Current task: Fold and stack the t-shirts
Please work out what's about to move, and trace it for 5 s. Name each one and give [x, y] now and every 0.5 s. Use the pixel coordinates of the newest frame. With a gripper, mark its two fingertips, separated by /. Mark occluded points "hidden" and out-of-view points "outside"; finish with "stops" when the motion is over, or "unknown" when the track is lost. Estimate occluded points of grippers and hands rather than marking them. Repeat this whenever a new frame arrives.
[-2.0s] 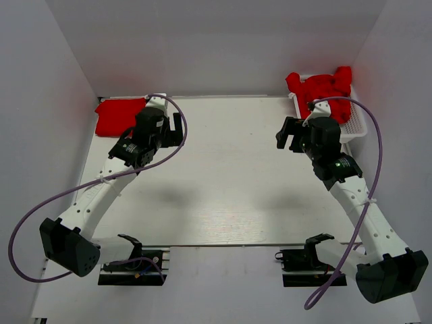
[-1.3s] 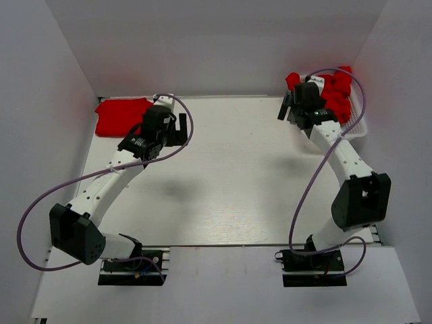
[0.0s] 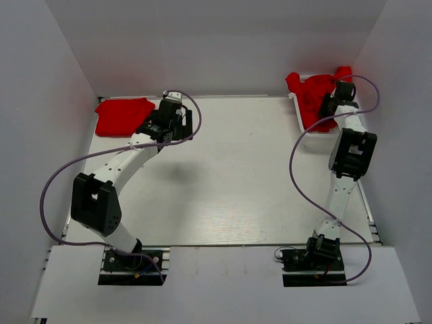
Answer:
red t-shirt: [327, 96] [327, 96] [329, 91] [334, 83] [347, 84] [313, 69] [254, 101] [215, 173] stops
robot's left gripper: [165, 132]/[187, 133] [163, 133]/[185, 133] [160, 131]/[182, 130] [160, 131]/[183, 130] [163, 131]/[185, 130] [166, 118]/[189, 116] [156, 122]/[179, 119] [142, 140]/[166, 134] [151, 163]/[174, 160] [166, 183]/[186, 179] [173, 189]/[189, 185]
robot's right gripper: [320, 115]/[329, 118] [321, 115]/[321, 115] [336, 85]/[336, 85] [354, 49]/[354, 49] outside outside [258, 12]/[258, 12] [239, 128]/[239, 128] [242, 139]/[245, 139] [245, 131]/[265, 129] [245, 138]/[264, 136]

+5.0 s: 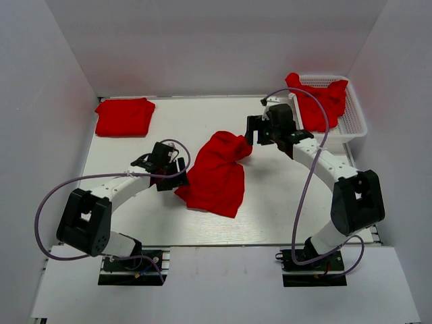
red t-shirt: [215, 176] [215, 175] [215, 168] [212, 139] [227, 113] [261, 106] [236, 147] [231, 157] [230, 149] stops
robot's left gripper: [173, 188]/[189, 185] [180, 190]/[184, 189] [185, 178]/[185, 178] [164, 119]/[164, 119] [131, 86]/[131, 86] [143, 78]/[143, 78] [179, 110]/[179, 110] [182, 134]/[182, 134] [171, 126]/[189, 127] [159, 124]/[179, 126] [149, 173]/[171, 174]
robot's right gripper: [245, 138]/[264, 135] [237, 144]/[255, 141] [245, 142]/[245, 142] [277, 103]/[277, 103] [330, 75]/[330, 75] [400, 68]/[400, 68] [327, 95]/[327, 95] [284, 108]/[284, 108] [271, 102]/[287, 100] [261, 93]/[281, 90] [261, 133]/[283, 132]

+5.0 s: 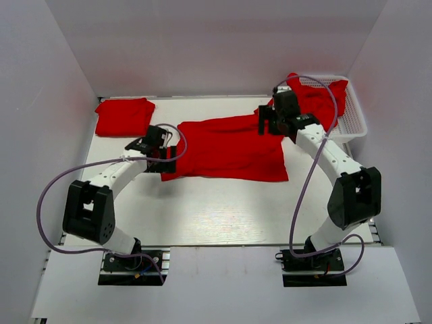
red t-shirt: [229, 147] [229, 147] [229, 147] [231, 146] [232, 145] [232, 144] [232, 144] [232, 144] [232, 144] [235, 143] [228, 138]
robot's left gripper: [149, 171]/[170, 172] [154, 175]/[174, 177] [164, 175]/[169, 175] [173, 166]/[173, 166] [181, 125]/[181, 125] [184, 112]/[184, 112] [181, 102]/[181, 102] [180, 108]/[180, 108] [180, 108]/[180, 108] [180, 110]/[180, 110] [172, 98]/[172, 98]
robot's right gripper: [261, 129]/[283, 129] [261, 141]/[282, 142] [263, 142]/[285, 143] [269, 153]/[291, 154] [252, 168]/[273, 165] [195, 168]/[210, 155] [166, 172]/[178, 158] [162, 173]/[175, 160] [166, 172]/[175, 163] [179, 169]/[179, 169] [212, 148]/[212, 148]

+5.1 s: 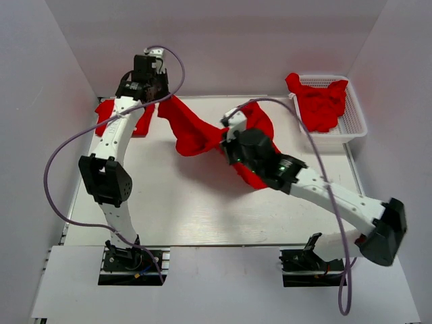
red t-shirt: [227, 137] [231, 125] [251, 107] [230, 114] [227, 109] [215, 82] [210, 110] [216, 136] [218, 148] [221, 153] [223, 155]
robot's left gripper: [167, 94]/[167, 94] [135, 66]/[135, 66] [105, 32]/[105, 32] [98, 24]/[98, 24] [136, 35]/[136, 35] outside [146, 126]/[146, 126] [162, 179]/[162, 179] [163, 196]/[163, 196] [156, 195]/[156, 195] [157, 197]/[157, 197]
robot's right gripper: [221, 144]/[221, 144] [291, 104]/[291, 104] [357, 33]/[357, 33] [343, 23]/[343, 23] [289, 30]/[289, 30] [300, 15]/[300, 15] [276, 114]/[276, 114] [281, 163]/[281, 163] [286, 181]/[286, 181] [291, 197]/[291, 197] [293, 204]/[293, 204]

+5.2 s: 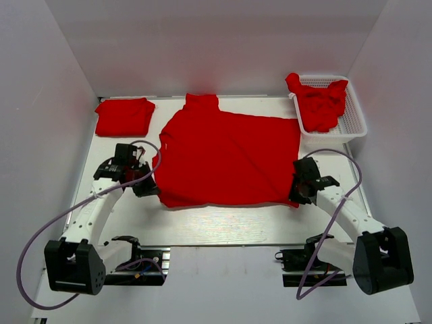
red t-shirt: [223, 156] [223, 149] [223, 145] [223, 143] [223, 143] [223, 143] [223, 143] [223, 143] [223, 143] [223, 143] [221, 154]
robot's left gripper: [160, 192]/[160, 192] [165, 160]/[165, 160] [165, 147]/[165, 147] [168, 135]/[168, 135] [163, 125]/[180, 120] [151, 140]/[170, 135] [147, 173]/[166, 166] [150, 174]/[167, 168] [153, 172]/[164, 168] [159, 170]/[159, 170] [152, 186]/[152, 186]
robot's right gripper: [293, 199]/[293, 199] [293, 171]/[293, 171] [292, 159]/[292, 159] [290, 155]/[290, 155] [281, 142]/[301, 143] [283, 144]/[304, 147] [284, 171]/[304, 177] [282, 174]/[302, 181] [282, 172]/[301, 179] [292, 179]/[292, 179] [296, 191]/[296, 191]

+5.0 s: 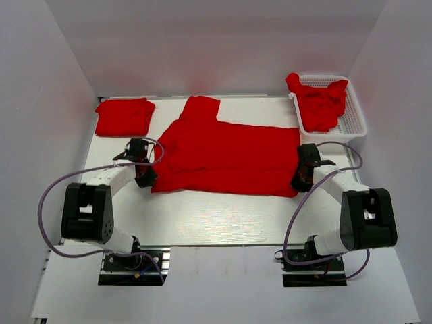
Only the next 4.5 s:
red t-shirt: [221, 154] [219, 165] stops
robot's left gripper: [152, 184]/[152, 184] [141, 206]/[153, 199] [138, 173]/[158, 163] [159, 185]/[177, 180] [164, 188]/[176, 184] [172, 184]/[172, 184] [177, 167]/[177, 167] [183, 160]/[183, 160] [183, 152]/[191, 152] [178, 130]/[197, 129]
robot's right gripper: [296, 190]/[296, 190] [288, 196]/[304, 204] [292, 168]/[313, 176] [290, 166]/[311, 173] [290, 166]/[312, 173] [291, 168]/[312, 174] [291, 169]/[312, 176] [293, 170]/[314, 177] [292, 171]/[314, 177] [290, 162]/[311, 168]

